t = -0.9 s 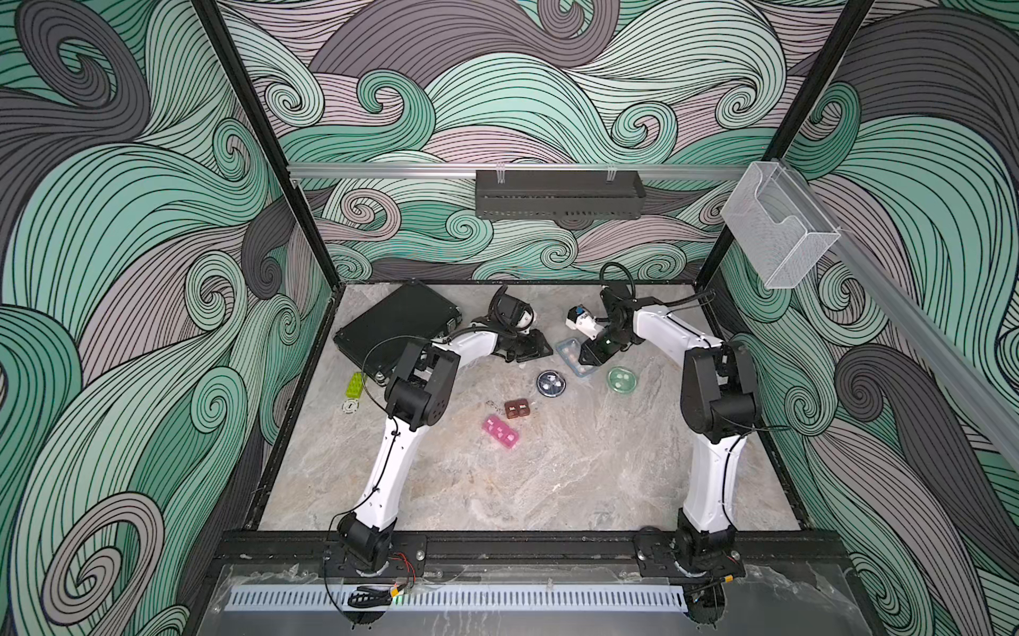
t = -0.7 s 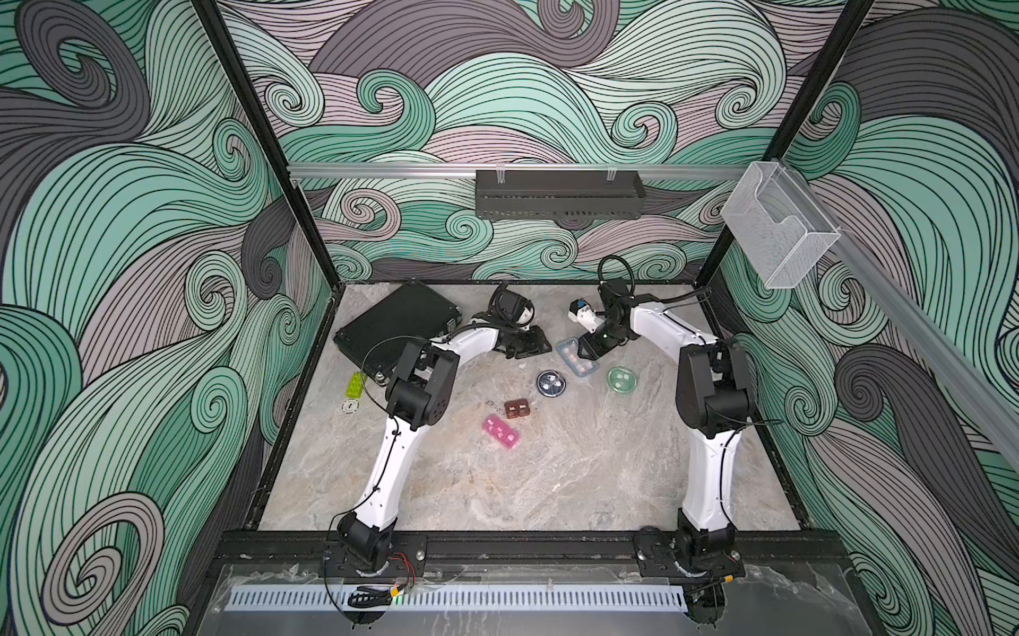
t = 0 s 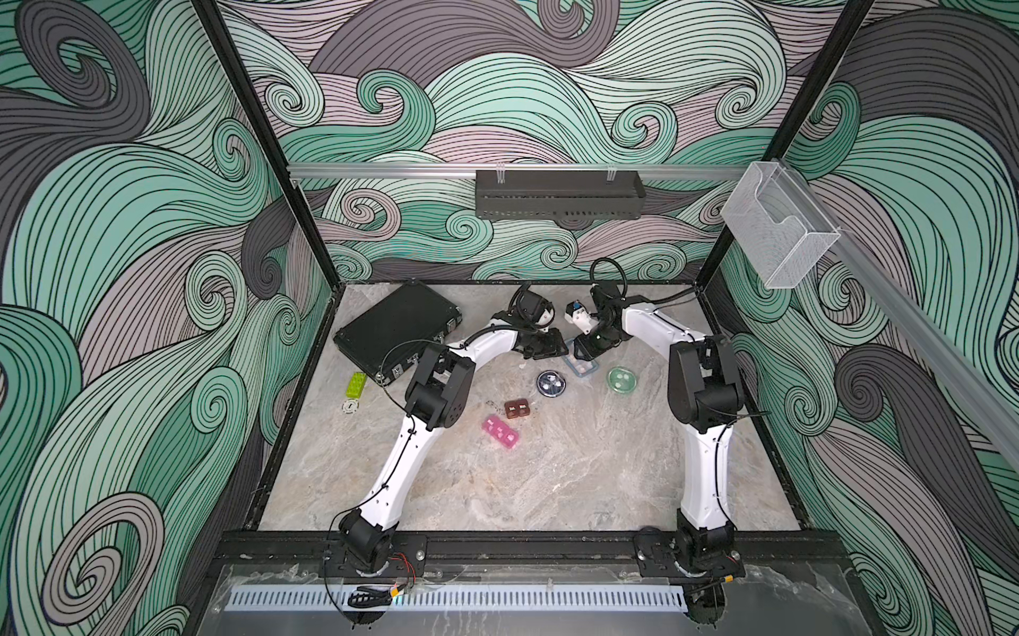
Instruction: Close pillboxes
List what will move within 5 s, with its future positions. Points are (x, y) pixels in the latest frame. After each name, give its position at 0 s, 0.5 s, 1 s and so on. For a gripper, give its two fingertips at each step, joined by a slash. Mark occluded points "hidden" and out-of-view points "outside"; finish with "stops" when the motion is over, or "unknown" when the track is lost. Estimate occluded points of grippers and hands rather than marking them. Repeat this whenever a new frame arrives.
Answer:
robot's left gripper: (555, 354)/(567, 352) (556, 353)/(567, 352) (557, 352)/(568, 351) (560, 352)/(569, 350) (522, 331)/(548, 329) (401, 366)/(441, 364) (367, 391)/(407, 386) (373, 368)/(412, 363) stops
robot's right gripper: (576, 356)/(587, 350) (576, 359)/(587, 352) (577, 358)/(587, 352) (576, 359)/(587, 352) (603, 330)/(636, 321) (632, 389)/(671, 389) (632, 370)/(670, 372) stops

